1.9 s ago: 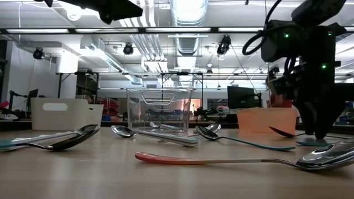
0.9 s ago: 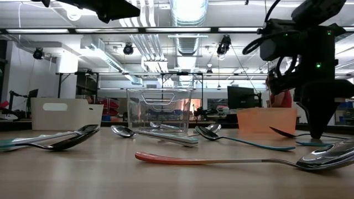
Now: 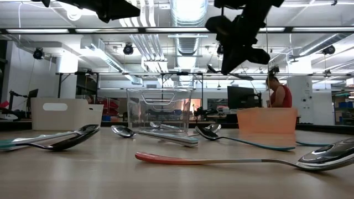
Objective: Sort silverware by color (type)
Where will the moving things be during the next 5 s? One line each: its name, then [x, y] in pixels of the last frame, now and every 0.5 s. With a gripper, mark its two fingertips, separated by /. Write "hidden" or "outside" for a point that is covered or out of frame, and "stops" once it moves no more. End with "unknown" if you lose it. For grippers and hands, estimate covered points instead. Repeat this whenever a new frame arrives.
dark metal spoon: [230, 74] [246, 80] [255, 93] [257, 107] hidden hidden hidden hidden hidden hidden hidden
robot's right gripper: [223, 75]/[223, 75] [245, 83]/[245, 83] [257, 93]/[257, 93] [258, 105]/[258, 105] [258, 110]/[258, 110] [260, 118]/[260, 118] [261, 124]/[261, 124] [265, 131]/[265, 131] [263, 130]/[264, 130] [261, 126]/[266, 125] [244, 94]/[249, 95]

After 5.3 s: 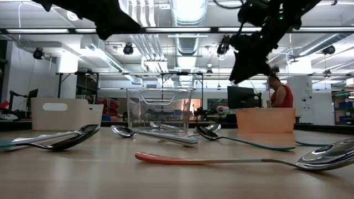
robot's left gripper: [139, 32]/[139, 29] [134, 54]/[136, 50] [116, 63]/[118, 58] [73, 81]/[77, 76] [54, 76]/[60, 71] [36, 76]/[45, 69] [26, 78]/[34, 76] [64, 87]/[72, 85] [58, 117]/[74, 116] [64, 132]/[79, 132] [64, 139]/[79, 139]
robot's right gripper: [229, 81]/[233, 83] [224, 73]/[227, 75] [224, 67]/[225, 69] [224, 67]/[224, 69] [209, 44]/[210, 46] [202, 26]/[203, 27] [202, 29]/[203, 30] [202, 30]/[204, 31] [202, 30]/[204, 32] [200, 37]/[202, 38] [200, 41]/[202, 41]

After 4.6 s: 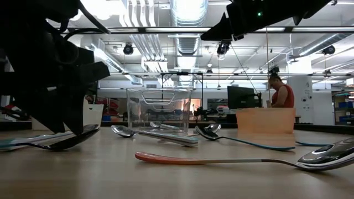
white-handled spoon: [50, 137] [50, 137] [51, 136] [52, 132] [42, 109] [71, 72] [113, 62] [135, 65] [153, 70] [159, 83] [159, 87]
robot's left gripper: [64, 133]/[79, 132] [64, 139]/[79, 139] [65, 139]/[75, 140] [64, 140]/[65, 140] [55, 108]/[56, 108] [91, 83]/[92, 83] [127, 67]/[128, 67] [137, 65]/[138, 65] [157, 75]/[158, 75] [159, 87]/[159, 87] [159, 91]/[160, 90]
robot's right gripper: [200, 39]/[202, 40] [200, 41]/[202, 41] [200, 41]/[202, 41] [200, 41]/[202, 41] [201, 43]/[202, 43] [206, 56]/[207, 56] [215, 73]/[216, 72] [221, 77]/[221, 75] [224, 80]/[224, 79] stops

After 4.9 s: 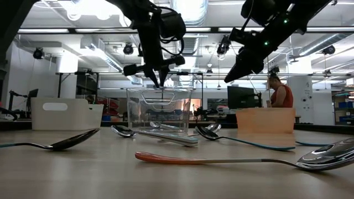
white-handled spoon: [159, 86] [159, 89] [158, 93] [158, 95] [158, 96] [160, 99] [160, 101] [158, 108] [158, 108] [159, 115] [161, 121]
robot's left gripper: [159, 89]/[160, 89] [161, 97]/[163, 96] [158, 98]/[160, 98] [157, 98]/[159, 97] [157, 98]/[159, 97] [158, 100]/[159, 99] [158, 102]/[160, 102] [157, 109]/[159, 109] [157, 109]/[159, 109] [156, 109]/[160, 109] [166, 80]/[169, 79]

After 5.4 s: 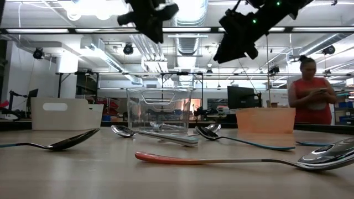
white-handled spoon: [163, 127] [163, 127] [163, 127] [163, 127] [163, 127] [163, 127] [161, 127] [157, 127] [153, 127] [164, 127] [168, 127]
clear plastic bin: [159, 112] [159, 112] [159, 112] [159, 112] [159, 112] [160, 112] [158, 112] [153, 111] [149, 111] [161, 111] [165, 111]
silver spoon with pale handle: [166, 127] [166, 127] [166, 127] [166, 127] [166, 127] [167, 127] [165, 127] [162, 127] [158, 127] [168, 127] [170, 127]
robot's left gripper: [156, 41]/[159, 41] [137, 30]/[138, 29] [118, 23]/[119, 22] [111, 25]/[112, 25] [111, 27]/[112, 27] stops
robot's right gripper: [213, 60]/[217, 63] [180, 48]/[185, 51] [157, 63]/[163, 65] [152, 93]/[158, 94] [152, 116]/[159, 117] [154, 120]/[161, 121] [154, 122]/[161, 122] [151, 121]/[158, 123] [145, 115]/[151, 117] [164, 122]/[167, 122] [158, 116]/[162, 117]

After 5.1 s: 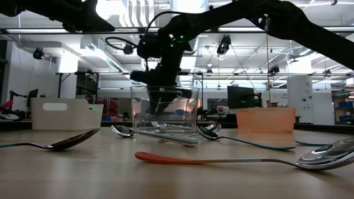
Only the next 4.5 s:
robot's right gripper: [152, 113]/[157, 114] [155, 123]/[159, 124] [156, 126]/[160, 127] [155, 122]/[161, 123] [152, 118]/[162, 120] [162, 126]/[172, 125] [164, 129]/[171, 129] [165, 130]/[170, 129] [165, 130]/[169, 130] [166, 128]/[166, 128]

